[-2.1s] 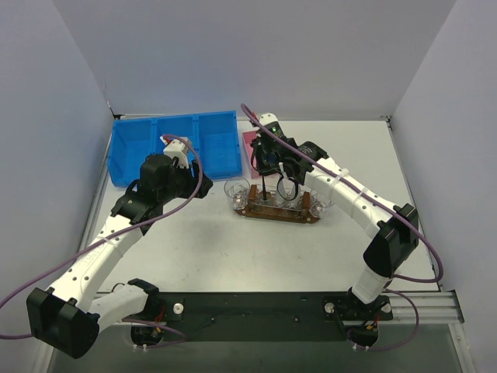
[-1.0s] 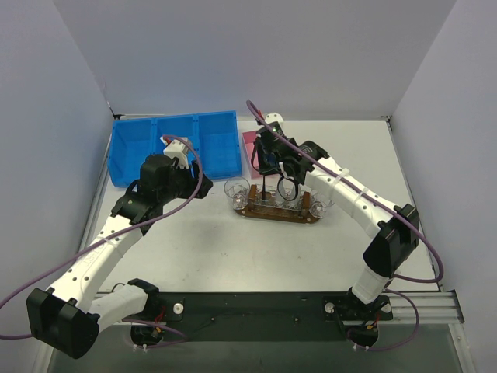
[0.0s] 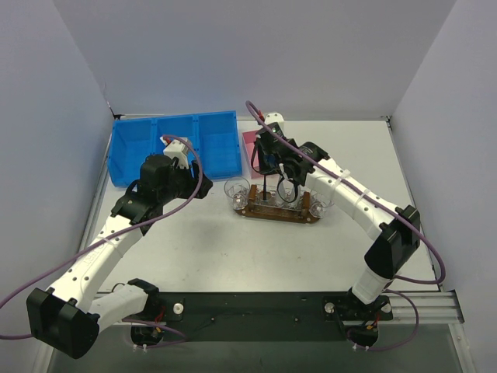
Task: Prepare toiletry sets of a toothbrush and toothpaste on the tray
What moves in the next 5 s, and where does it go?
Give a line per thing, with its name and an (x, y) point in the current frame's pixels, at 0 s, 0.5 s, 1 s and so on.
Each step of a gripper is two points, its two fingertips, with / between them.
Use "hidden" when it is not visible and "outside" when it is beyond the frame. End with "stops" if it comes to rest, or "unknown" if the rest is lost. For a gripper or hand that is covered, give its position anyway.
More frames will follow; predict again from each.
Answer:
robot's left gripper: (197, 181)/(211, 182) (196, 181)/(211, 182) (196, 181)/(211, 182) (196, 181)/(210, 182) (194, 180)/(209, 182) (140, 154)/(154, 149) (129, 144)/(138, 142) (140, 159)/(147, 159) (142, 164)/(148, 164) (145, 167)/(150, 167) (147, 166)/(149, 166)
robot's right gripper: (261, 166)/(265, 165) (261, 166)/(265, 166) (261, 166)/(265, 165) (258, 169)/(273, 166) (258, 164)/(274, 161) (283, 144)/(299, 144) (305, 136)/(318, 137) (308, 131)/(320, 133) (304, 131)/(316, 134) (302, 125)/(314, 129) (301, 126)/(313, 129)

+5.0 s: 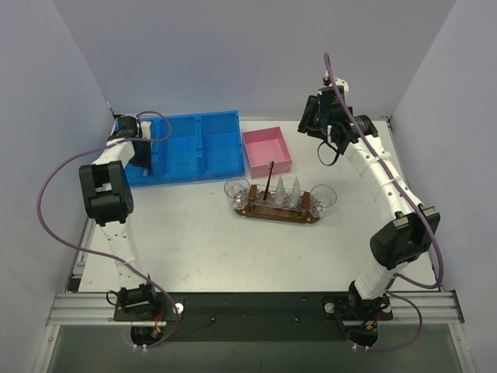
white toothbrush: (147, 158) (144, 145) (168, 145) (243, 171) (254, 192) (256, 197) (256, 197) (256, 197) (261, 205) (279, 202) (287, 193)
robot's left gripper: (147, 166)/(149, 166) (143, 152)/(145, 151) (163, 144)/(166, 144) (235, 192)/(237, 193) (245, 202)/(246, 204) (248, 206)/(250, 208) (248, 206)/(250, 208) (247, 205)/(248, 207) (243, 201)/(250, 210) (237, 194)/(247, 202) (234, 191)/(244, 199)
robot's right gripper: (301, 126)/(312, 129) (296, 127)/(307, 130) (288, 130)/(303, 133) (275, 156)/(292, 159) (266, 170)/(282, 175) (265, 174)/(277, 178) (267, 177)/(275, 180) (267, 177)/(273, 179) (277, 181)/(282, 184) (298, 182)/(303, 185) (303, 177)/(309, 179)

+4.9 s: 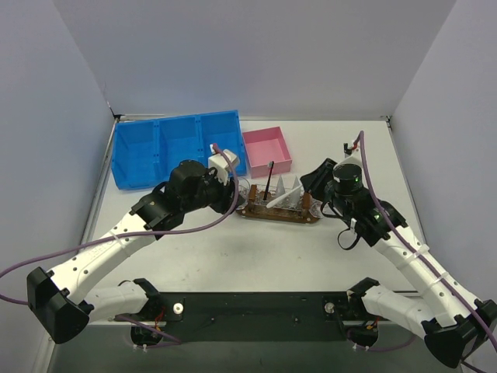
white toothbrush: (287, 194) (284, 188) (280, 183) (276, 180) (274, 180) (274, 182) (275, 184) (277, 185) (279, 186) (279, 190) (278, 192)
robot's left gripper: (234, 191)/(244, 199) (233, 190)/(243, 197) (231, 191)/(241, 198) (229, 190)/(239, 197) (226, 188)/(236, 195) (225, 187)/(235, 194) (225, 188)/(235, 194) (226, 190)/(237, 196) stops
robot's right gripper: (303, 178)/(308, 180) (299, 172)/(305, 174) (289, 168)/(295, 169) (284, 161)/(291, 162) (281, 161)/(288, 161) (280, 161)/(287, 162) (285, 170)/(292, 171) (284, 172)/(291, 173) (284, 175)/(291, 176) (285, 179)/(292, 180) (285, 182)/(292, 184)

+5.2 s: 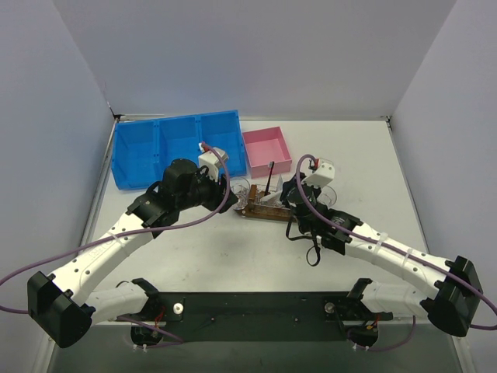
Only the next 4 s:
robot's left gripper: (227, 192)/(238, 198) (227, 194)/(237, 200) (227, 194)/(237, 200) (227, 194)/(237, 200) (227, 194)/(237, 200) (227, 194)/(237, 200) (227, 194)/(237, 200) (224, 192)/(234, 197) (189, 181)/(204, 180)
robot's right gripper: (286, 184)/(292, 186) (285, 187)/(292, 189) (282, 187)/(289, 189) (284, 189)/(290, 191) (281, 191)/(293, 196) (277, 189)/(294, 195) (278, 188)/(297, 195) (300, 180)/(319, 188) (341, 172)/(361, 182)

